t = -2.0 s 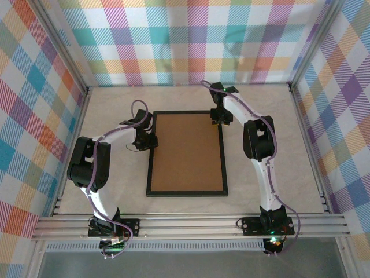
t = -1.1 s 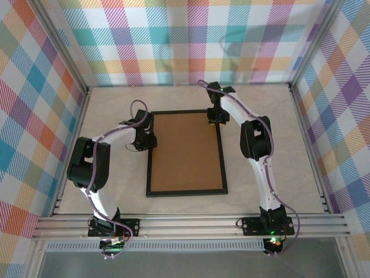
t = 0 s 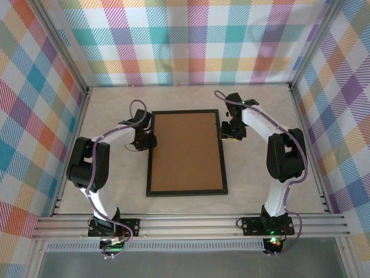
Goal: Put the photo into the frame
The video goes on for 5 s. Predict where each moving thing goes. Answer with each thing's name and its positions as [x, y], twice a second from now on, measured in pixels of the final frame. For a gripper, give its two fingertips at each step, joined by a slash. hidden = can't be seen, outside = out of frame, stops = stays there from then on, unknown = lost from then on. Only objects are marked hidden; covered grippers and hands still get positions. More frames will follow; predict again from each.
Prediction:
robot's right gripper: [224, 138]/[232, 139] [220, 143]/[228, 145] [219, 142]/[227, 143] [212, 143]/[220, 144] [212, 142]/[220, 143] [219, 142]/[227, 143] [219, 144]/[226, 145] [219, 143]/[227, 144] [219, 142]/[227, 143] [217, 142]/[225, 143] [215, 143]/[222, 144]

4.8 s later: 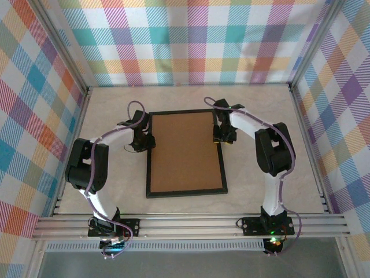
robot's right gripper: [216, 143]/[224, 143] [214, 144]/[222, 145] [214, 145]/[221, 144] [213, 144]/[221, 144] [211, 145]/[221, 143] [211, 143]/[222, 142] [213, 143]/[223, 144] [216, 145]/[226, 146] [221, 139]/[231, 141] [218, 142]/[229, 143] [213, 142]/[223, 143]

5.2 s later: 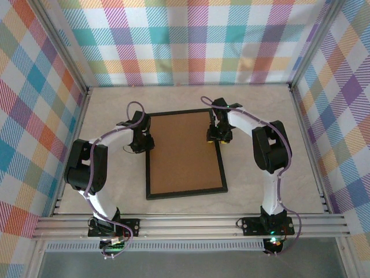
robot's right gripper: [210, 142]/[219, 143] [212, 141]/[222, 142] [216, 140]/[226, 141] [214, 138]/[223, 140] [213, 141]/[222, 142] [208, 142]/[216, 144] [205, 143]/[213, 145] [208, 142]/[217, 143] [216, 138]/[225, 140] [210, 142]/[219, 144] [218, 160]/[228, 160]

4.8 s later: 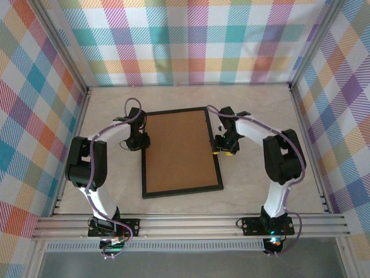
robot's left gripper: [142, 148]/[146, 147] [142, 148]/[146, 147] [142, 148]/[146, 147] [142, 148]/[145, 147] [141, 148]/[144, 147] [142, 148]/[146, 147] [139, 143]/[149, 141] [130, 140]/[142, 134] [130, 132]/[139, 129] [133, 133]/[142, 129] [145, 132]/[155, 128]
robot's right gripper: [215, 153]/[225, 154] [219, 169]/[229, 169] [217, 168]/[227, 168] [214, 170]/[224, 170] [209, 173]/[220, 172] [211, 166]/[222, 166] [211, 146]/[221, 147] [211, 139]/[218, 139] [212, 138]/[215, 138] [211, 144]/[216, 145] [209, 133]/[218, 134]

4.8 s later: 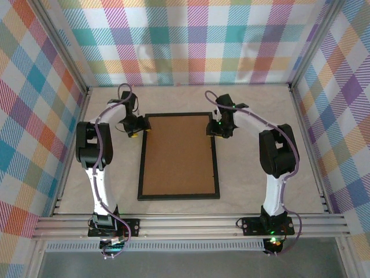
robot's left gripper: [138, 135]/[148, 131] [150, 127]/[160, 122] [140, 124]/[150, 122] [138, 135]/[148, 134] [133, 138]/[144, 137] [126, 135]/[136, 131] [135, 132]/[146, 129] [137, 129]/[148, 127] [138, 130]/[149, 129] [138, 132]/[149, 131] [137, 127]/[148, 125]

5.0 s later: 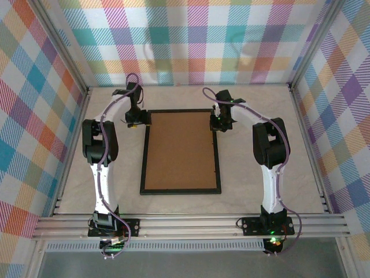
robot's left gripper: [137, 127]/[148, 125] [138, 130]/[149, 128] [140, 131]/[151, 129] [141, 130]/[152, 129] [142, 131]/[153, 130] [145, 130]/[155, 130] [145, 132]/[157, 130] [137, 134]/[148, 131] [132, 133]/[144, 130] [134, 134]/[145, 131] [134, 131]/[145, 128]

